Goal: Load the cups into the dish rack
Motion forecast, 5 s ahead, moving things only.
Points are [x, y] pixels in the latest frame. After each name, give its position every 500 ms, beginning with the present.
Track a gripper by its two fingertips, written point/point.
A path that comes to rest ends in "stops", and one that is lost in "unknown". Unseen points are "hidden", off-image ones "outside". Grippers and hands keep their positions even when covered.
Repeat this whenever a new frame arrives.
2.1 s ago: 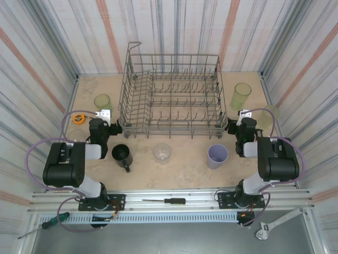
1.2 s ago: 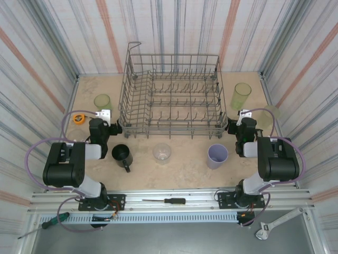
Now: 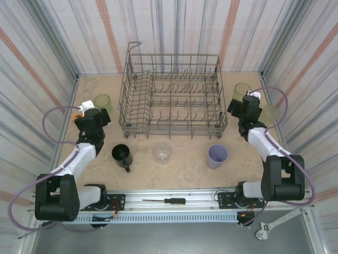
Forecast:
black mug: [123, 156] [123, 156] [123, 156] [123, 156] [123, 156] [123, 156] [123, 156] [122, 156] [119, 155] [113, 152] [104, 145]
robot's left gripper: [82, 117]/[101, 110] [78, 112]/[97, 103] [85, 119]/[104, 109] [94, 135]/[114, 127] [99, 150]/[119, 142] [114, 150]/[132, 144] [120, 152]/[132, 147] [124, 150]/[130, 147] [128, 147]/[128, 147] [118, 151]/[119, 151] [107, 144]/[108, 144]
robot's right gripper: [234, 101]/[252, 107] [235, 104]/[252, 112] [235, 102]/[253, 111] [233, 105]/[251, 114] [235, 107]/[253, 116] [233, 109]/[250, 117] [230, 108]/[248, 116] [229, 108]/[246, 116] [229, 108]/[246, 116] [228, 108]/[245, 116] [225, 107]/[242, 115]

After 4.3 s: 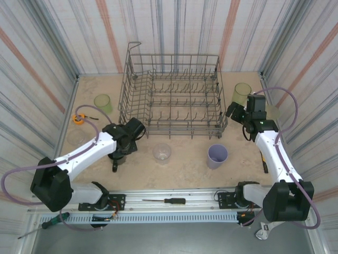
black mug: [117, 155] [108, 148] [98, 141] [90, 131] [94, 119] [97, 105] [105, 93] [116, 86] [130, 79] [140, 76] [143, 78]
robot's left gripper: [124, 150]/[125, 150] [115, 149]/[116, 148] [103, 140]/[104, 140] [95, 127]/[96, 126] [98, 113]/[99, 113] [98, 99]/[99, 99] [104, 89]/[104, 88] [114, 76]/[114, 75] [125, 71]/[125, 71] [134, 70]/[134, 70] [138, 71]/[138, 71]
robot's right gripper: [229, 108]/[246, 116] [226, 108]/[243, 116] [224, 104]/[241, 112] [219, 97]/[237, 102] [202, 100]/[220, 102] [192, 100]/[208, 101] [188, 100]/[204, 100] [185, 98]/[199, 98] [183, 95]/[196, 96] [180, 90]/[190, 92] [169, 88]/[177, 90]

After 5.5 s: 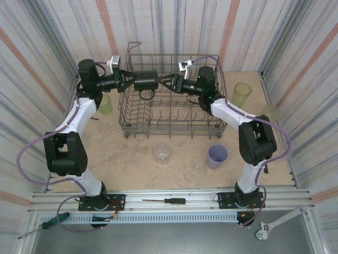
black mug: [146, 81] [146, 80] [149, 80] [149, 82] [152, 83] [160, 79] [165, 78] [168, 78] [172, 78] [171, 80] [170, 81]
robot's left gripper: [140, 77]/[140, 76] [140, 75]/[140, 74] [143, 76]/[143, 75] [143, 79]/[143, 75] [132, 79]/[133, 70] [104, 79]/[113, 70] [90, 96]/[105, 86] [91, 97]/[105, 87] stops
robot's right gripper: [158, 80]/[163, 83] [155, 79]/[159, 82] [150, 77]/[153, 80] [150, 78]/[151, 81] [153, 82]/[156, 85] [158, 78]/[168, 81] [158, 70]/[174, 70] [163, 82]/[178, 79] [165, 77]/[180, 75] [164, 80]/[178, 78] [163, 82]/[177, 80]

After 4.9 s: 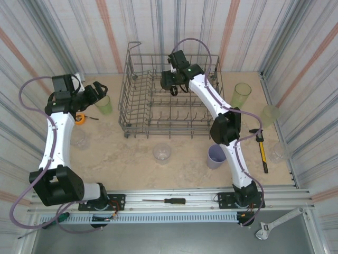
black mug: [170, 81] [169, 84] [168, 87] stops
robot's left gripper: [92, 99]/[106, 89] [93, 99]/[107, 89] [94, 99]/[107, 88] [94, 98]/[107, 87] [94, 98]/[107, 87] [93, 98]/[106, 88] [91, 99]/[105, 89] [89, 103]/[104, 93] [99, 92]/[113, 85] [102, 96]/[114, 90] [108, 101]/[118, 97]
robot's right gripper: [163, 80]/[177, 78] [162, 86]/[175, 84] [160, 87]/[174, 83] [156, 83]/[172, 78] [156, 72]/[174, 67] [159, 74]/[177, 68] [167, 82]/[186, 78] [179, 102]/[198, 97] [191, 106]/[209, 104] [195, 105]/[213, 104] [196, 106]/[214, 106]

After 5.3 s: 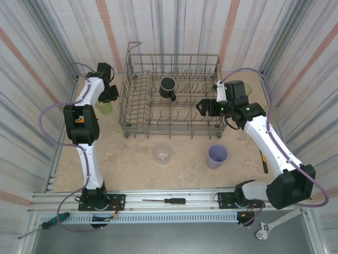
short green translucent cup: [104, 104] [104, 104] [100, 102] [96, 99] [98, 94] [102, 87] [106, 81] [109, 75] [128, 78] [147, 82] [159, 85]
robot's left gripper: [109, 101]/[114, 100] [110, 101]/[110, 101] [106, 97]/[106, 96] [100, 96]/[100, 96] [101, 87]/[102, 87] [101, 83]/[102, 83] [104, 76]/[105, 76] [105, 69]/[105, 69] [124, 72]/[124, 71] [149, 80]/[149, 80] [157, 80]/[157, 80]
robot's right gripper: [197, 106]/[215, 106] [198, 106]/[214, 106] [195, 105]/[212, 107] [193, 105]/[209, 108] [191, 106]/[206, 109] [189, 106]/[205, 108] [188, 106]/[203, 109] [186, 105]/[201, 108] [183, 102]/[197, 107] [182, 94]/[193, 101] [181, 86]/[189, 95]

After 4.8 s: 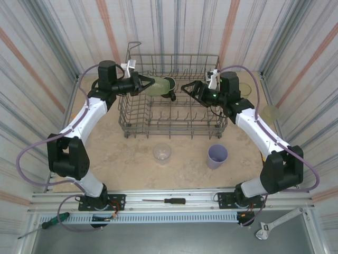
short green translucent cup: [157, 86] [162, 84] [167, 83] [171, 82] [173, 81] [173, 81] [175, 81] [179, 85] [184, 86] [188, 85] [190, 83]
robot's left gripper: [154, 82]/[154, 81] [159, 78]/[159, 78] [164, 76]/[164, 76] [167, 76]/[167, 76] [168, 76]/[168, 75] [171, 79]/[171, 74] [161, 79]/[162, 72] [140, 77]/[148, 68] [103, 83]/[115, 73] [94, 98]/[109, 88] [94, 100]/[110, 92]
robot's right gripper: [182, 88]/[192, 95] [179, 84]/[186, 93] [177, 81]/[181, 91] [175, 77]/[177, 87] [176, 75]/[176, 85] [176, 75]/[176, 83] [178, 76]/[179, 83] [180, 80]/[184, 87] [184, 83]/[192, 89] [186, 79]/[198, 82] [188, 80]/[201, 81]

